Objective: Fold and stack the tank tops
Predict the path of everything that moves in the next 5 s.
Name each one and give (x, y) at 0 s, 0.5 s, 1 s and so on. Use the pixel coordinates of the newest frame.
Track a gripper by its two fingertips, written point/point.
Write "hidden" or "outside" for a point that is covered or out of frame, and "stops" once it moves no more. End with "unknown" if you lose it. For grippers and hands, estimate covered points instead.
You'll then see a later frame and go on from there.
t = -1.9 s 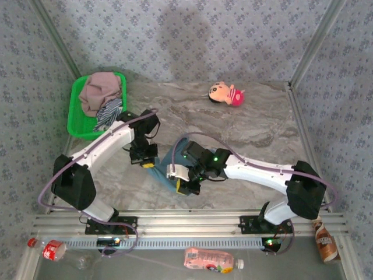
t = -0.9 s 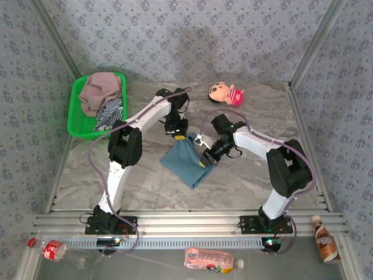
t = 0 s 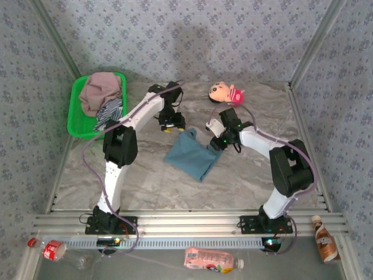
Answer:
teal blue tank top: (192, 156) (192, 156) (196, 156) (197, 155) (198, 154) (215, 146) (243, 134) (258, 124) (262, 122) stops
striped tank top: (109, 114) (109, 114) (109, 114) (109, 114) (109, 114) (109, 114) (109, 114) (109, 114) (109, 114) (106, 107) (102, 99)
robot's left gripper: (171, 132)/(181, 131) (175, 128)/(185, 127) (172, 134)/(179, 135) (163, 131)/(173, 133) (147, 134)/(160, 133) (140, 139)/(154, 136) (141, 137)/(155, 134) (138, 135)/(152, 132) (103, 127)/(117, 122) (98, 115)/(110, 110) (110, 113)/(110, 113)
robot's right gripper: (213, 144)/(218, 140) (207, 160)/(212, 152) (214, 152)/(219, 145) (214, 144)/(226, 140) (192, 159)/(208, 154) (209, 150)/(224, 146) (241, 140)/(255, 136) (255, 127)/(268, 123) (257, 123)/(272, 120) (226, 126)/(241, 123) (209, 133)/(223, 129)

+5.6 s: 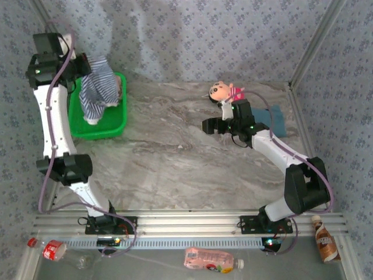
striped tank top: (98, 89) (146, 106) (193, 152) (192, 153) (192, 153) (189, 150) (183, 145) (178, 140) (180, 140) (183, 141) (186, 146)
robot's left gripper: (87, 66)/(87, 66) (151, 70)/(151, 70) (183, 136)/(183, 135) (163, 135)/(176, 132) (183, 165)/(198, 165) (186, 172)/(187, 172) (164, 128)/(164, 128) (144, 99)/(144, 99) (141, 75)/(141, 75) (165, 87)/(167, 88) (156, 101)/(167, 104)
robot's right gripper: (203, 124)/(218, 122) (204, 114)/(218, 111) (215, 147)/(228, 144) (212, 152)/(224, 151) (210, 147)/(213, 147) (212, 143)/(213, 143) (221, 116)/(222, 116) (217, 111)/(218, 110) (211, 96)/(212, 96) (210, 97)/(211, 97) (215, 104)/(223, 103)

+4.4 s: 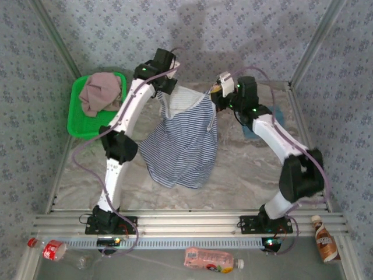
striped tank top: (182, 140) (185, 145) (186, 147) (187, 146) (188, 142) (181, 145) (186, 141) stops
robot's left gripper: (165, 84)/(166, 85) (158, 94)/(169, 97) (134, 150)/(147, 150) (134, 156)/(145, 154) (144, 145)/(145, 145) (141, 140)/(141, 140) (163, 134)/(166, 134) (155, 131)/(165, 130) (156, 145)/(163, 144) (159, 139)/(163, 138) (158, 141)/(164, 140)
robot's right gripper: (211, 93)/(211, 93) (213, 102)/(218, 100) (216, 145)/(227, 143) (216, 186)/(227, 181) (219, 186)/(220, 186) (214, 174)/(214, 174) (224, 162)/(224, 162) (231, 166)/(231, 166) stops

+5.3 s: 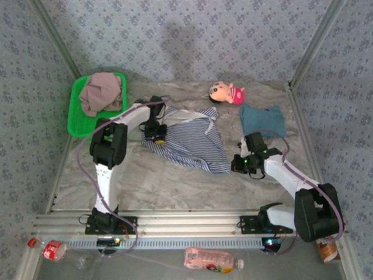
striped tank top: (188, 142) (186, 134) (182, 115) (178, 96) (174, 115) (172, 134) (174, 153) (174, 162) (175, 166) stops
robot's left gripper: (161, 143)/(162, 142) (148, 126)/(148, 126) (109, 80)/(109, 80) (114, 52)/(114, 52) (105, 61)/(105, 61) (121, 172)/(121, 172) (128, 191)/(128, 191) (126, 206)/(127, 206) (125, 209)/(126, 208) (126, 210)/(134, 206) (137, 178)/(144, 174)
robot's right gripper: (232, 168)/(233, 168) (235, 145)/(235, 145) (241, 91)/(241, 91) (224, 47)/(224, 47) (223, 73)/(223, 73) (221, 167)/(222, 167) (225, 184)/(225, 184) (231, 195)/(231, 195) (234, 195)/(235, 195) (235, 197)/(241, 195) (203, 157)/(212, 155)

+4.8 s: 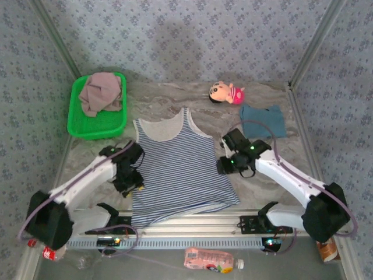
striped tank top: (177, 168) (172, 165) (167, 161) (166, 159) (167, 157) (169, 155) (173, 155) (183, 152) (181, 156) (177, 158) (176, 159)
robot's left gripper: (131, 194)/(139, 190) (137, 172)/(144, 168) (141, 150)/(148, 148) (150, 129)/(157, 130) (145, 140)/(153, 140) (132, 158)/(137, 157) (140, 150)/(146, 149) (148, 138)/(156, 138) (131, 153)/(140, 153) (118, 156)/(127, 156) (115, 159)/(125, 159)
robot's right gripper: (220, 170)/(228, 169) (198, 150)/(205, 148) (199, 158)/(206, 156) (188, 174)/(196, 172) (203, 136)/(211, 134) (212, 135)/(220, 134) (221, 144)/(229, 145) (234, 159)/(242, 161) (229, 155)/(238, 156) (219, 159)/(226, 156) (217, 163)/(224, 157)

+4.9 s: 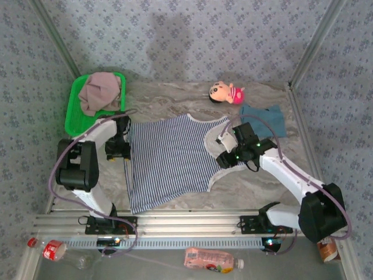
striped tank top: (176, 159) (176, 159) (176, 159) (176, 159) (176, 158) (175, 153) (175, 151) (175, 149) stops
robot's left gripper: (115, 161)/(125, 160) (124, 180)/(134, 176) (133, 205)/(142, 200) (133, 211)/(140, 206) (135, 201)/(135, 201) (132, 185)/(132, 185) (129, 173)/(130, 173) (130, 168)/(130, 168) (124, 164)/(129, 163) (121, 167)/(132, 164) (132, 184)/(136, 182)
robot's right gripper: (218, 161)/(225, 156) (215, 191)/(216, 181) (207, 193)/(206, 184) (207, 192)/(206, 187) (208, 185)/(208, 184) (202, 170)/(202, 169) (200, 161)/(200, 160) (198, 158)/(198, 157) (199, 153)/(200, 148) (214, 160)/(217, 152) (222, 161)/(225, 155)

